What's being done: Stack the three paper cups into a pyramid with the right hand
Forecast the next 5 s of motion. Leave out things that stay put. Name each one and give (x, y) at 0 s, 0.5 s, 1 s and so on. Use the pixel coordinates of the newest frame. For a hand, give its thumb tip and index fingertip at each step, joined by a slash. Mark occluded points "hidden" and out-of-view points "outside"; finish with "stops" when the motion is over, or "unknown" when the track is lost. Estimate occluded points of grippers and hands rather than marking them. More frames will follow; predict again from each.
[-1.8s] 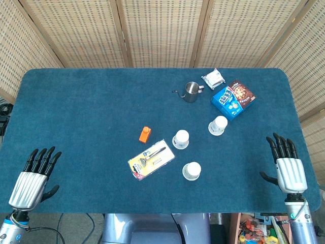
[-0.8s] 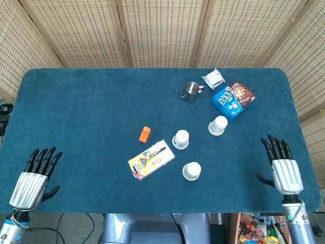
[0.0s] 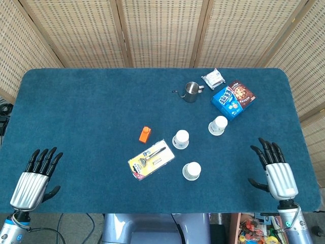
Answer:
white paper cup: (192, 171) (192, 171) (192, 171) (192, 171) (192, 171) (191, 172) (193, 166) (204, 151) (202, 142) (199, 139) (198, 138)
right robot hand: (249, 179)/(251, 146) (227, 183)/(223, 152) (210, 185)/(203, 156) (202, 184)/(194, 156) (198, 181)/(192, 158) (196, 180)/(192, 161) (198, 174)/(194, 156) (209, 159)/(206, 140) (206, 149)/(204, 131) (203, 145)/(201, 128) (202, 145)/(199, 123)

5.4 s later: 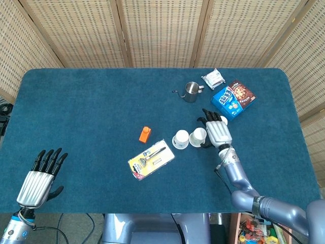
white paper cup: (218, 126) (218, 126) (218, 126) (218, 126) (218, 126) (216, 127) (218, 123) (215, 125) (211, 130) (196, 136) (193, 133)
left robot hand: (63, 187)/(67, 154) (62, 187)/(67, 154) (63, 187)/(68, 154) (64, 187)/(69, 154) (64, 187)/(69, 154) (64, 186)/(69, 154) (63, 186)/(69, 154) (64, 187)/(70, 155) (66, 189)/(71, 157) stops
right robot hand: (202, 145)/(198, 120) (214, 138)/(210, 111) (223, 131)/(220, 105) (224, 132)/(222, 109) (225, 132)/(222, 112) (222, 132)/(220, 115) (223, 127)/(221, 111) (221, 130)/(219, 113) (218, 136)/(216, 117) (202, 141)/(200, 123) (200, 139)/(197, 121)

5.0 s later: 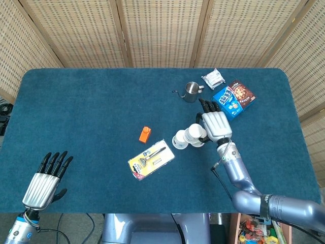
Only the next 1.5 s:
right robot hand: (200, 139)/(197, 121) (198, 138)/(193, 116) (216, 138)/(213, 109) (239, 155)/(241, 122)

